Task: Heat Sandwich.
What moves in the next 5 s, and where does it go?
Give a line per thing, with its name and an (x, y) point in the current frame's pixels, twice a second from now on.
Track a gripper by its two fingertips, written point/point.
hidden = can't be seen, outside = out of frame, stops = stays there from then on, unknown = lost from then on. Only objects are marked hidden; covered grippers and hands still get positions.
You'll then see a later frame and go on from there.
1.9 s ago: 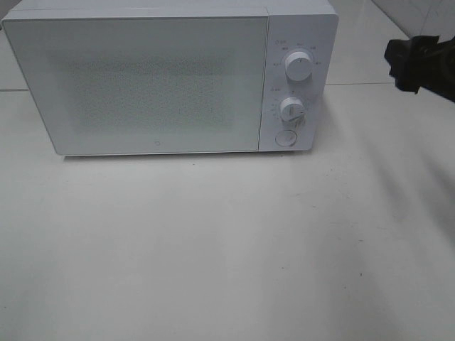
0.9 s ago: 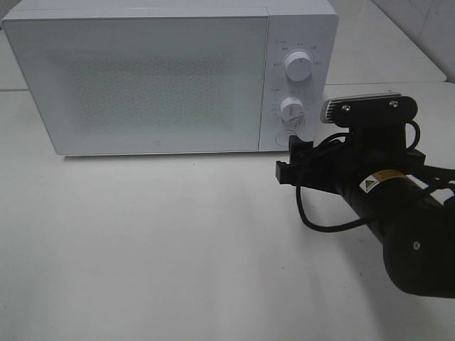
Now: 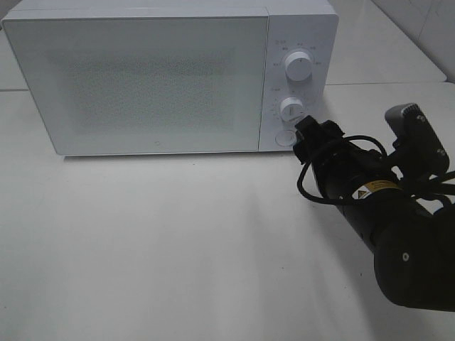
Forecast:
white microwave door: (146, 87) (146, 87) (146, 87) (146, 87) (146, 87) (146, 87) (146, 87) (146, 87) (146, 87) (141, 108) (101, 140)
black robot gripper: (298, 126)/(306, 121) (308, 151)/(310, 159) (304, 160)/(306, 169) (291, 156)/(293, 164) (287, 149)/(289, 155) (286, 142)/(287, 148) (284, 138)/(286, 144) (279, 136)/(281, 142) stops

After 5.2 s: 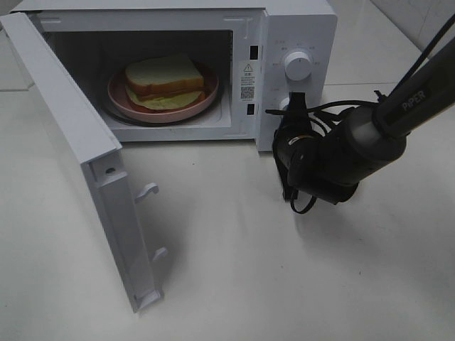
white microwave door: (85, 153) (77, 158) stops
black robot gripper: (281, 135)/(282, 141) (282, 134)/(283, 141) (287, 128)/(285, 142) (286, 128)/(280, 154) (268, 158)/(278, 180) (261, 182)/(283, 197) (294, 187)/(318, 179) (307, 191)/(338, 170) (315, 194)/(332, 159) (286, 172)/(298, 138) (245, 151)/(252, 120)

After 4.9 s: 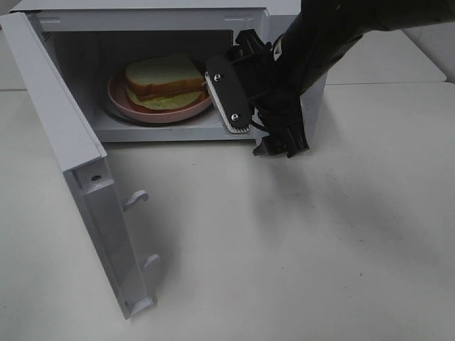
pink plate with sandwich: (164, 90) (164, 90) (164, 90) (164, 90) (159, 90) (153, 90) (149, 88) (148, 87) (146, 85) (155, 97) (162, 104)
black robot gripper: (254, 153)/(262, 122) (212, 142)/(213, 112) (187, 138)/(189, 110) (171, 136)/(172, 110) (165, 131)/(166, 111) (161, 126)/(162, 112) (161, 122)/(162, 111) (163, 120)/(166, 109) (165, 118)/(169, 107) (174, 135)/(180, 123) (184, 145)/(190, 132)

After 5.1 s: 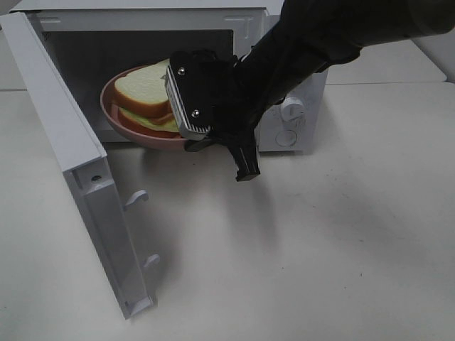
pink plate with sandwich: (163, 105) (191, 117) (237, 138) (284, 158) (335, 157) (377, 154) (414, 153) (444, 153) (454, 155) (454, 159) (454, 171)
black robot gripper: (186, 146)/(192, 134) (216, 165)/(223, 151) (262, 192)/(267, 178) (307, 218)/(311, 205) (357, 215)/(360, 202) (388, 209)/(392, 195) (406, 205)/(412, 191) (434, 200)/(439, 186) (450, 196)/(453, 182) (454, 192)/(454, 179) (454, 199)/(454, 186)

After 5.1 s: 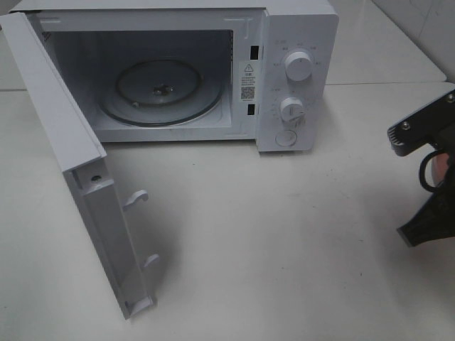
pink plate with sandwich: (454, 174) (454, 186) (454, 199) (454, 208) stops
black robot gripper: (454, 200)/(454, 188) (439, 205)/(442, 193) (422, 211)/(427, 201) (413, 217)/(419, 208) (410, 222)/(419, 209) (405, 232)/(424, 209) (397, 240)/(430, 203) (403, 230)/(439, 192) (421, 217)/(446, 183) (440, 205)/(454, 176) outside

